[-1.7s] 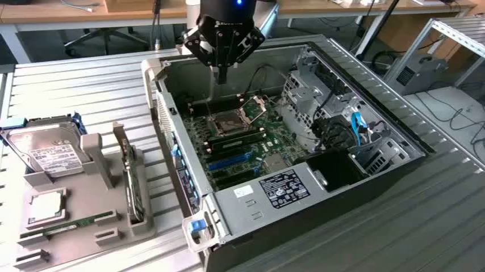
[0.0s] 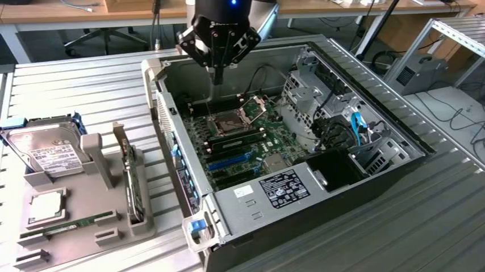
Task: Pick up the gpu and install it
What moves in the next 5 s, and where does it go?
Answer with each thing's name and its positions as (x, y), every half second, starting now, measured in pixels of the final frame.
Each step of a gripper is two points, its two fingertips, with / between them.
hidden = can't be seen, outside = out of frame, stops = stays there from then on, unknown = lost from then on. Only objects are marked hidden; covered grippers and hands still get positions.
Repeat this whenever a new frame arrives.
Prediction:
gripper: (217, 81)/(217, 81) (216, 81)/(216, 81) (215, 81)/(214, 81) (213, 82)/(213, 82) (212, 82)/(212, 82) (211, 82)/(210, 82) (210, 82)/(210, 82) (209, 83)/(209, 83) (208, 83)/(207, 83) stops

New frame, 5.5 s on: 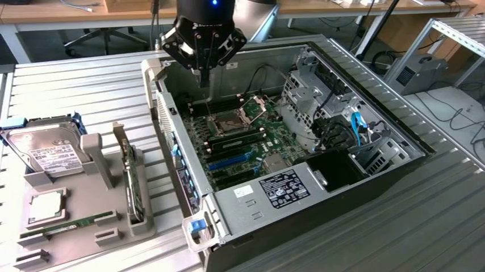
gripper: (204, 84)/(203, 84) (202, 84)/(202, 84) (201, 84)/(201, 84) (197, 85)/(196, 85) (191, 86)/(191, 86) (189, 87)/(189, 87) (188, 87)/(187, 87) (187, 87)/(186, 87) stops

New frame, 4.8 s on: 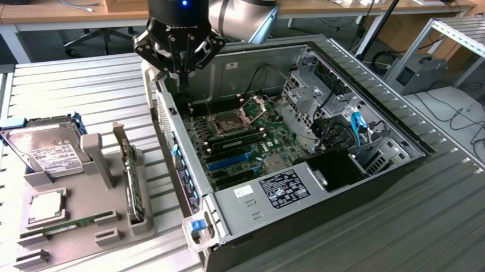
gripper: (184, 88)/(183, 88) (183, 88)/(182, 88) (181, 88)/(181, 88) (180, 88)/(180, 88) (179, 89)/(179, 89) (178, 89)/(178, 89) (176, 89)/(176, 89) (175, 90)/(174, 90) (173, 90)/(173, 90) stops

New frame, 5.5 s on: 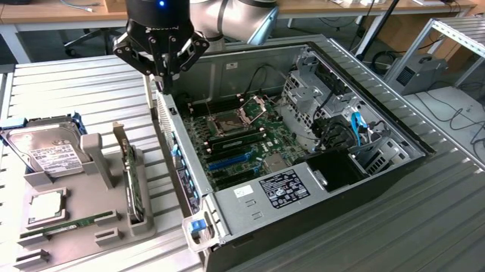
gripper: (169, 91)/(168, 91) (167, 91)/(167, 91) (166, 91)/(166, 91) (164, 92)/(164, 92) (162, 92)/(162, 92) (161, 92)/(160, 92) (159, 93)/(158, 93) (157, 93)/(157, 93) (155, 93)/(155, 93) (153, 94)/(153, 94) (151, 94)/(151, 94)

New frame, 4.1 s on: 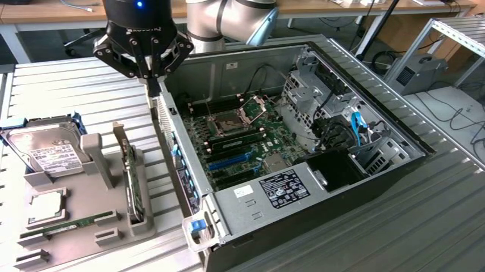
gripper: (155, 93)/(155, 94) (153, 94)/(152, 94) (151, 94)/(151, 94) (149, 94)/(149, 95) (147, 95)/(147, 95) (145, 95)/(145, 95) (144, 96)/(143, 96) (142, 96)/(142, 96) (140, 96)/(140, 96) (138, 97)/(138, 97) (136, 97)/(136, 97)

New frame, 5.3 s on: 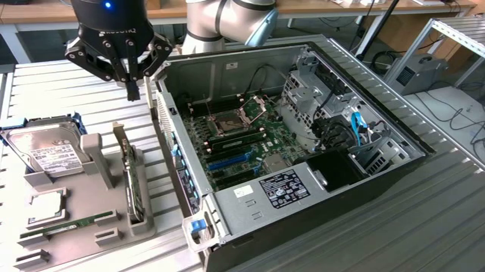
gripper: (135, 97)/(135, 97) (132, 98)/(132, 98) (130, 98)/(130, 98) (128, 98)/(128, 98) (127, 99)/(126, 99) (125, 99)/(125, 99) (123, 99)/(123, 99) (121, 100)/(121, 100) (119, 100)/(118, 100) (117, 101)/(116, 101) (115, 101)/(114, 101)

